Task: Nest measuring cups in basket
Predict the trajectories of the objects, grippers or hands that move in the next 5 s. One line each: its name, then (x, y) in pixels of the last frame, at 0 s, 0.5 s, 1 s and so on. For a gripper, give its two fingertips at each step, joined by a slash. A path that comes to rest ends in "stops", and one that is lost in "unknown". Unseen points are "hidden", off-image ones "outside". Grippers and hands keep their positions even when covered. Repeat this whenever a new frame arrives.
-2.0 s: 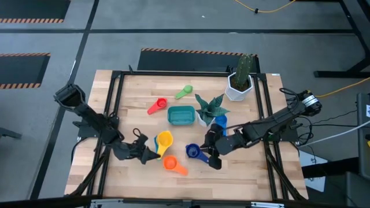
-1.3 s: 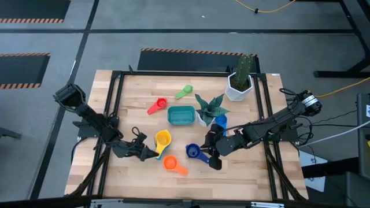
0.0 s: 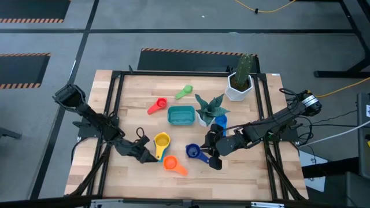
robot's left gripper: (157, 160)/(158, 161) (157, 163)/(158, 164) (167, 158)/(167, 161) (183, 147)/(183, 151) (200, 137)/(200, 141) (206, 139)/(205, 144) (205, 139)/(205, 145) (196, 135)/(198, 141) (195, 138)/(197, 144) (191, 140)/(193, 145) (190, 143)/(192, 149)
robot's right gripper: (201, 150)/(201, 148) (202, 151)/(202, 148) (219, 155)/(219, 153) (222, 155)/(222, 152) (224, 159)/(223, 157) stops

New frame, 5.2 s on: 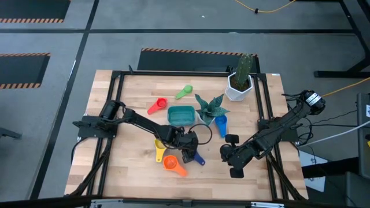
navy measuring cup: (194, 154) (193, 157) (185, 156) (171, 153) (161, 148) stops
robot's left gripper: (190, 144)/(192, 150) (190, 146)/(191, 148) (192, 147)/(192, 148) (173, 141)/(173, 142) (165, 138)/(165, 139) (168, 137)/(167, 138) (169, 134)/(167, 137) (173, 136)/(172, 140) (176, 148)/(176, 152) (172, 158)/(172, 163) (176, 154)/(176, 159)

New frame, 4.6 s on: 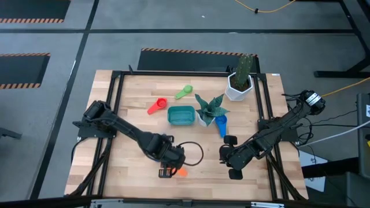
orange measuring cup: (174, 165) (174, 165) (174, 165) (174, 165) (175, 166) (181, 168) (173, 165) (165, 162) (163, 156) (161, 149) (160, 147)
robot's left gripper: (173, 157)/(173, 162) (176, 154)/(176, 159) (175, 155)/(175, 159) (172, 154)/(172, 158) (173, 155)/(173, 158) (179, 159)/(179, 160) (187, 163)/(187, 164) (174, 152)/(174, 153) (164, 144)/(163, 144) (168, 139)/(168, 139) (168, 140)/(168, 140)

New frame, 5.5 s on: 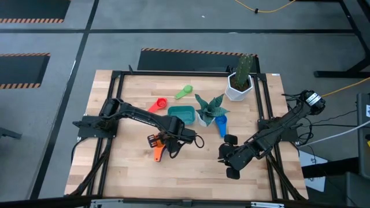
robot's left gripper: (166, 139)/(166, 140) (169, 138)/(166, 139) (171, 140)/(169, 142) (167, 128)/(165, 130) (169, 121)/(169, 123) (174, 124)/(174, 126) stops
robot's right gripper: (219, 161)/(219, 159) (219, 161)/(219, 159) (219, 161)/(219, 159) (226, 139)/(227, 137) (237, 118)/(239, 117) (231, 118)/(233, 117) (229, 116)/(230, 115) (227, 116)/(228, 115) (226, 116)/(228, 116) (226, 118)/(227, 117) (226, 120)/(226, 120)

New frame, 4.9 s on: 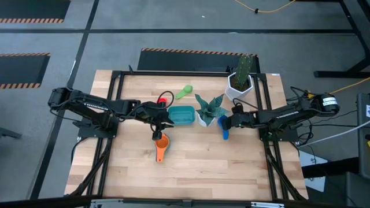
bright blue measuring cup: (224, 126) (224, 132) (217, 142) (203, 131) (187, 117) (176, 104) (175, 102) stops
robot's left gripper: (174, 124)/(174, 127) (174, 130)/(173, 133) (171, 140)/(171, 142) (170, 142)/(170, 144) (175, 131)/(176, 134) (175, 119)/(176, 121) (175, 115)/(176, 118) (174, 114)/(176, 117) stops
robot's right gripper: (226, 120)/(226, 120) (225, 126)/(225, 125) (217, 135)/(217, 135) (208, 128)/(208, 128) (188, 108)/(188, 108) (179, 96)/(180, 95) (178, 94)/(178, 94) stops

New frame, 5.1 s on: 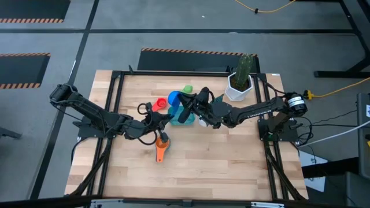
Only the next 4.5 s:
bright blue measuring cup: (175, 101) (173, 99) (169, 100) (164, 119) (163, 136) (163, 145) stops
robot's left gripper: (174, 114)/(175, 115) (174, 114)/(174, 115) (172, 116)/(172, 116) (160, 137)/(160, 137) (160, 155)/(160, 155) (162, 164)/(162, 164) (162, 163)/(162, 163) (163, 160)/(163, 161) (162, 161)/(164, 162) (157, 171)/(159, 173)
robot's right gripper: (177, 93)/(178, 93) (176, 95)/(179, 92) (186, 106)/(188, 101) (211, 107)/(213, 102) (214, 112)/(216, 108) stops

